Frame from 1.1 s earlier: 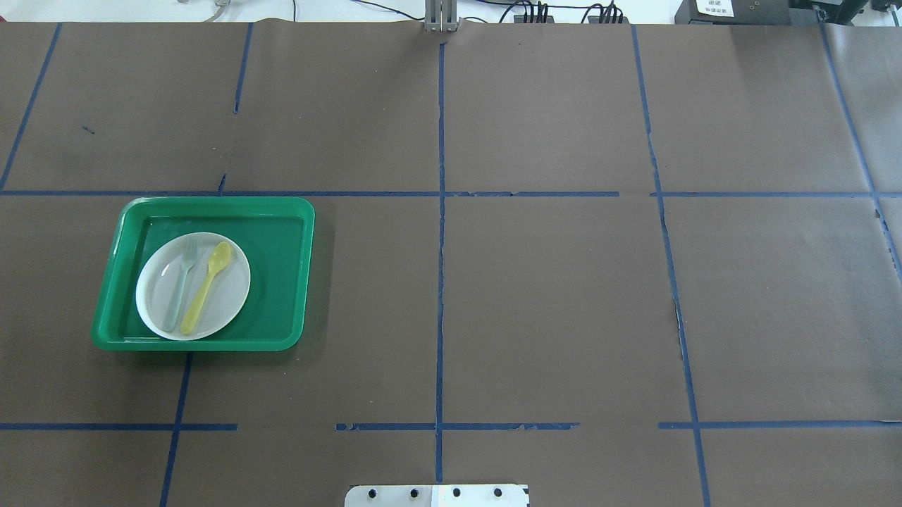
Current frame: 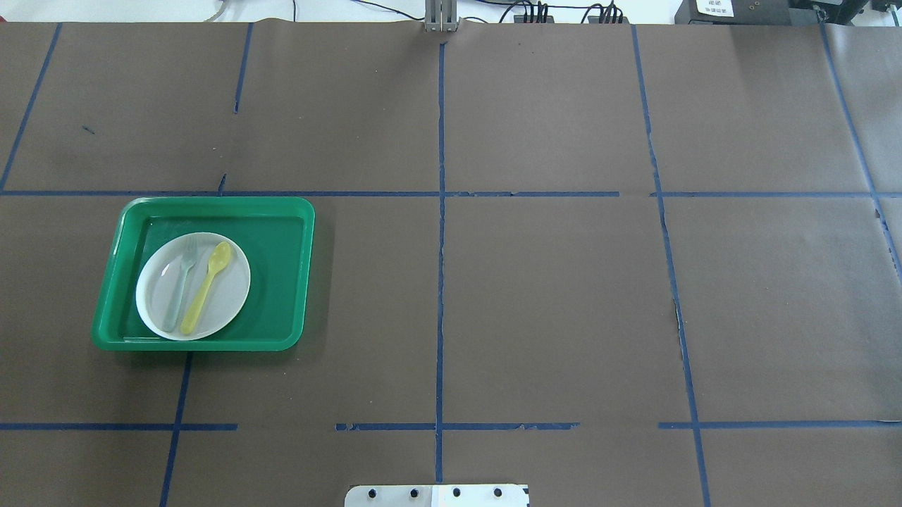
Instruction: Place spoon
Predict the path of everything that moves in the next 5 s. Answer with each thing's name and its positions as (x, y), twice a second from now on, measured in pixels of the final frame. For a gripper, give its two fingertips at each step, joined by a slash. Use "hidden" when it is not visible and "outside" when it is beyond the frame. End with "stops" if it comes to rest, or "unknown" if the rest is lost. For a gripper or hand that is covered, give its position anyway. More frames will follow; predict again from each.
yellow plastic spoon: (207, 286) (207, 286) (207, 286) (207, 286) (207, 286) (207, 286) (206, 286) (205, 286) (217, 282) (251, 273) (275, 266)
robot's left gripper: outside outside (44, 201)/(89, 215) (136, 226)/(175, 236) (180, 256)/(214, 265) (194, 270)/(224, 278) (192, 274)/(219, 281) (201, 280)/(208, 282) (216, 279)/(224, 279) (259, 263)/(267, 262) (271, 260)/(278, 259)

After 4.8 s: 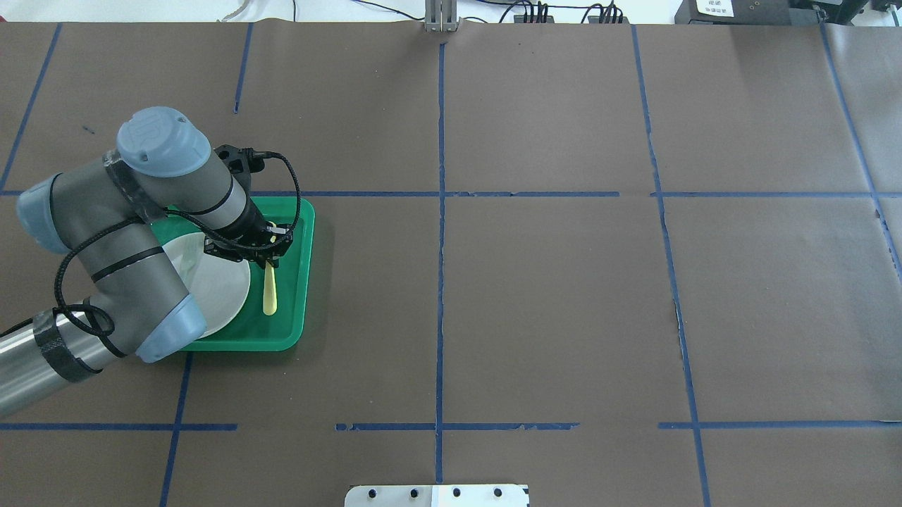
robot's left gripper: (268, 262)/(276, 261) (267, 254)/(281, 253) (205, 175)/(245, 171) outside/(43, 134) outside outside outside outside stops

